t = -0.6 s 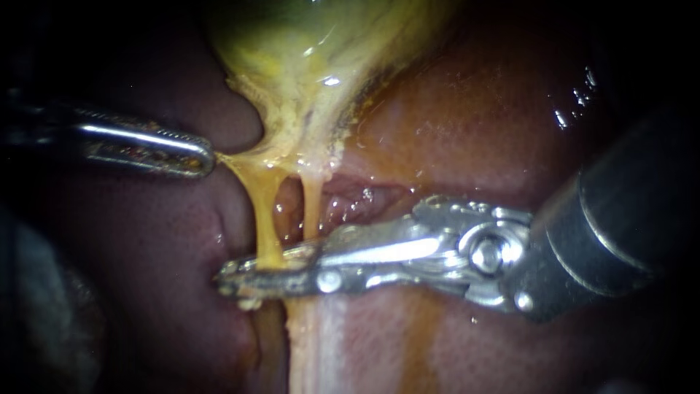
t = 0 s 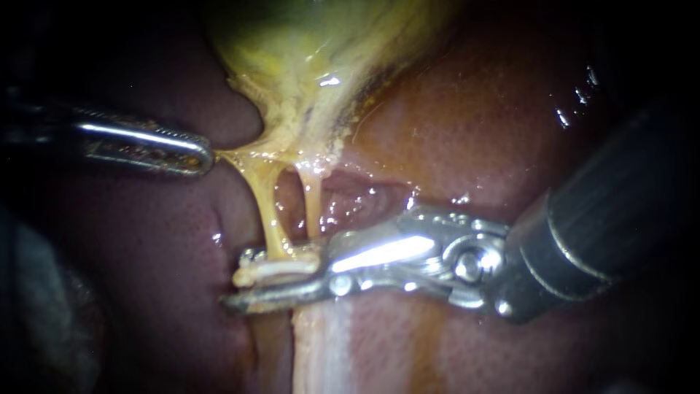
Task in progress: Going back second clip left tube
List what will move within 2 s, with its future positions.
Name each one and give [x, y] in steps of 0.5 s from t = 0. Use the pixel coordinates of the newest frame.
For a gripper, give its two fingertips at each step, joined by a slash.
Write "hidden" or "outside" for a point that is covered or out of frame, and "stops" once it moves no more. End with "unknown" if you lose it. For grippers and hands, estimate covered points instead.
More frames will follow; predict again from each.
white surgical clip: [276, 269] [281, 259] [281, 259] [286, 262] [297, 269]
white surgical clip: [277, 295] [288, 277] [289, 277] [294, 280] [304, 288]
yellow tissue tube (cystic duct): [269, 216] [273, 216] [274, 216] [282, 220] [301, 229]
left gripper: [212, 151]/[211, 163] [212, 151]/[211, 163] [212, 151]/[211, 163] [225, 159]/[223, 171] [256, 179]/[254, 191]
right gripper: [242, 256]/[222, 300] [281, 212]/[244, 266] [356, 201]/[340, 269] [407, 193]/[406, 270] [424, 193]/[428, 270]

